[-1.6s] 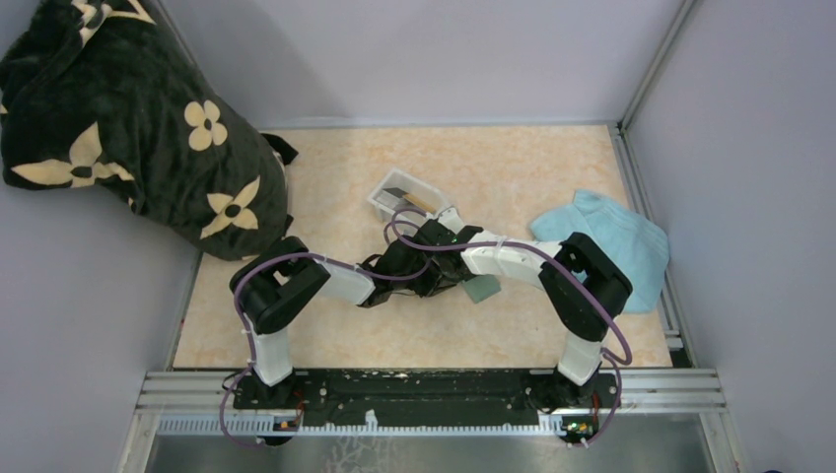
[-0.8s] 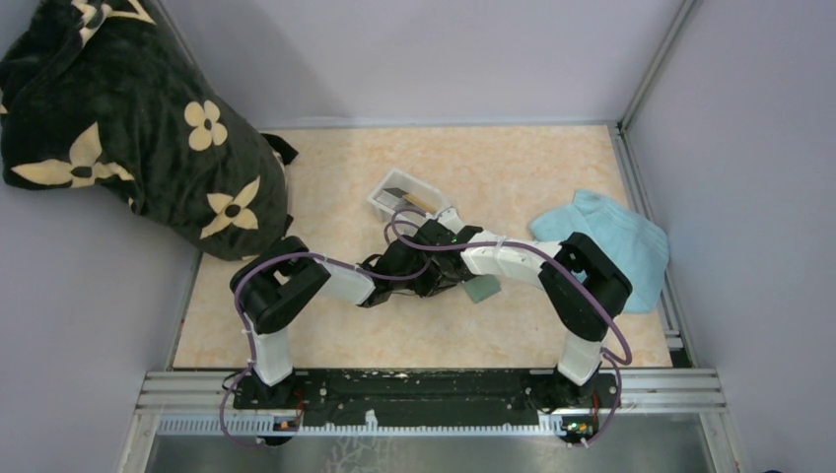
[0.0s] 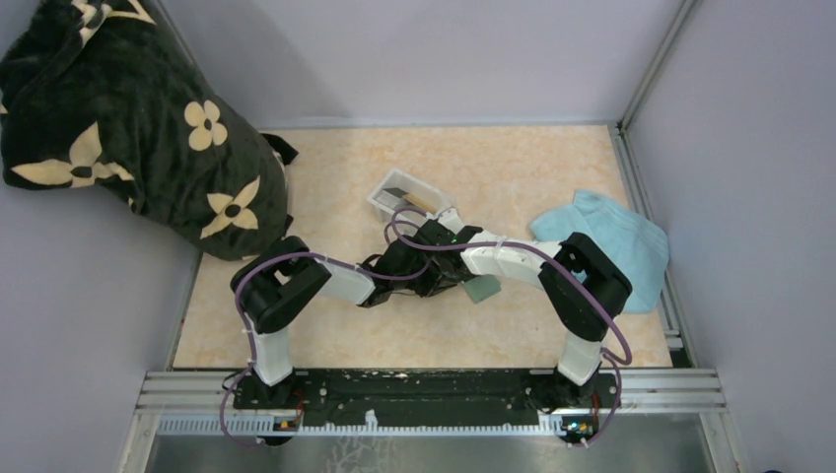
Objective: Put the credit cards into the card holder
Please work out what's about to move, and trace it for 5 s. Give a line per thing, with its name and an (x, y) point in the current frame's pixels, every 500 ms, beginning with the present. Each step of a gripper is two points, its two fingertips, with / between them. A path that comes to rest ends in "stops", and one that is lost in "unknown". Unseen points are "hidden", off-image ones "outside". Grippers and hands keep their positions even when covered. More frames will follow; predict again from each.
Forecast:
robot's right gripper: (477, 269)/(478, 269) (477, 270)/(477, 270) (476, 270)/(476, 270) (476, 272)/(476, 271) (472, 275)/(472, 275) (470, 276)/(472, 275) (465, 292)/(466, 292) (459, 274)/(462, 273) (489, 278)/(498, 278) stops

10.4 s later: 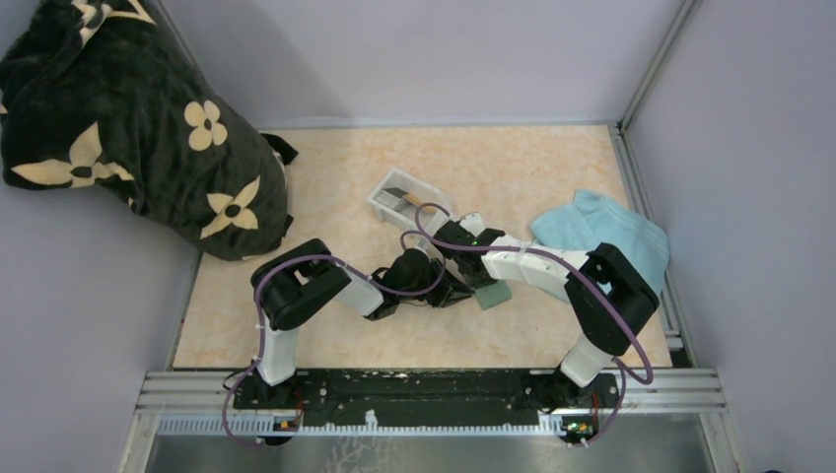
robot's left gripper: (470, 293)/(472, 290) (470, 293)/(472, 290) (469, 293)/(472, 290) (469, 293)/(471, 291) (461, 287)/(465, 285) (458, 278)/(462, 277) (472, 273)/(476, 272) (478, 274)/(482, 274) (477, 251)/(477, 251) (487, 271)/(487, 271) (483, 279)/(483, 279)

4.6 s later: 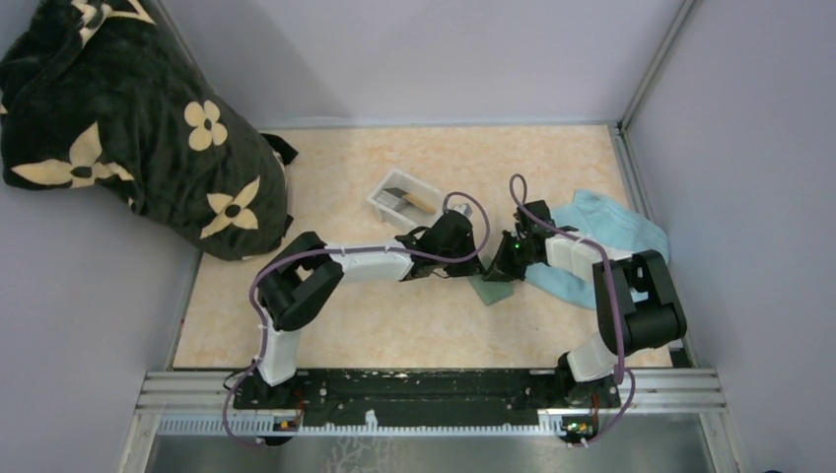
robot's left gripper: (486, 272)/(486, 272) (481, 276)/(481, 276) (473, 272)/(473, 272) (473, 286)/(473, 286) (476, 286)/(476, 286) (475, 278)/(475, 278) (475, 279)/(475, 279) (468, 283)/(468, 283) (453, 274)/(453, 274) (439, 277)/(441, 277) (452, 284)/(455, 283)
robot's right gripper: (484, 279)/(485, 280) (480, 274)/(485, 276) (476, 259)/(481, 262) (503, 267)/(506, 267) (501, 267)/(511, 270) (497, 269)/(508, 273) (496, 267)/(507, 273) (499, 262)/(510, 267) (502, 271)/(515, 277) (498, 262)/(513, 266) (518, 251)/(520, 251)

